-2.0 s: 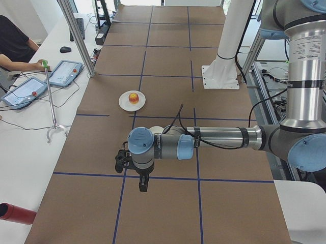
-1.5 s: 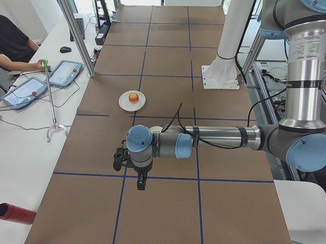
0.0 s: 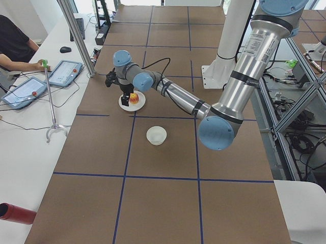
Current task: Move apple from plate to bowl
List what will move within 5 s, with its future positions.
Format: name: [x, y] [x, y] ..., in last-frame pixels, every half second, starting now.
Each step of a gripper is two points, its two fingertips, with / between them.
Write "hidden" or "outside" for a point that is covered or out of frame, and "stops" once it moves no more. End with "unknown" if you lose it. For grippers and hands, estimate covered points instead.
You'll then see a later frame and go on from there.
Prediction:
red-yellow apple: [133, 98] [133, 98] [133, 98] [133, 98] [133, 98] [133, 98] [133, 98] [133, 96] [136, 100] [146, 114] [151, 127]
robot's left gripper: [127, 106]/[132, 94] [134, 96]/[136, 85] [132, 96]/[134, 87] [133, 100]/[134, 91] [133, 102]/[134, 93] [134, 104]/[136, 94] [134, 103]/[135, 96] [129, 99]/[130, 92] [137, 104]/[139, 96] [149, 124]/[150, 114] [152, 133]/[152, 124]

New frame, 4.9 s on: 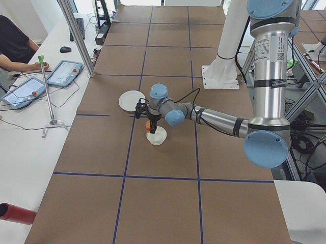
red-yellow apple: [151, 126] [151, 129] [154, 131] [156, 133] [156, 134] [155, 135] [155, 136] [155, 136] hidden hidden hidden
robot's left gripper: [151, 132]/[152, 123] [152, 136]/[153, 126] [155, 138]/[155, 129] [157, 138]/[157, 129] [157, 139]/[158, 128] [156, 134]/[157, 122] [142, 125]/[147, 113] [126, 136]/[133, 123] [139, 166]/[143, 149] [153, 179]/[154, 160] [155, 181]/[157, 163]

